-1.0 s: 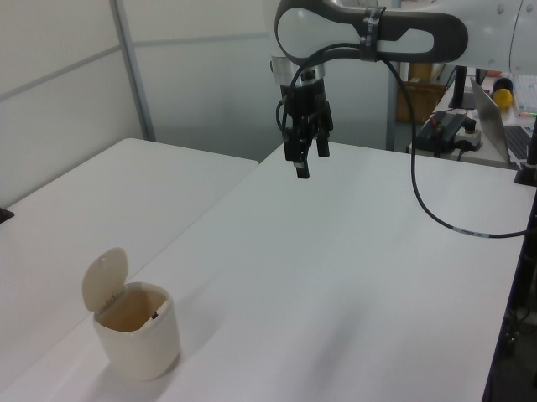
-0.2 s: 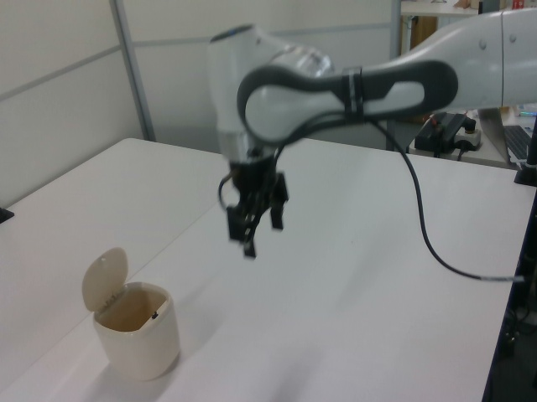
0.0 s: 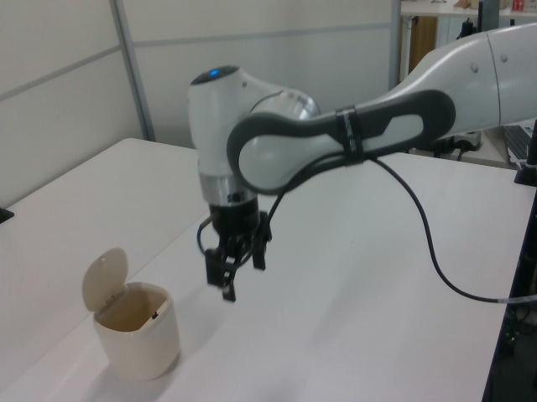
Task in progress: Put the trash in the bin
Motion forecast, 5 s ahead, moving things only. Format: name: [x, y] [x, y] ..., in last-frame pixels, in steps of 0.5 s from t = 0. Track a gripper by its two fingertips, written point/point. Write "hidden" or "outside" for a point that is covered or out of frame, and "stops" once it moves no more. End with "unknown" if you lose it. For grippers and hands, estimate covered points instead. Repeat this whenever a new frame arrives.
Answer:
crumpled white paper: hidden hidden hidden hidden hidden hidden [154, 383] [144, 310] [141, 289] [142, 307] hidden
gripper: [259, 270]/[231, 300] [232, 349]/[199, 389] [232, 383]/outside [222, 396]/outside outside outside [182, 398]/outside [150, 310]/[143, 314] [151, 276]/[146, 279] [151, 293]/[128, 306] [188, 274]/[147, 300]

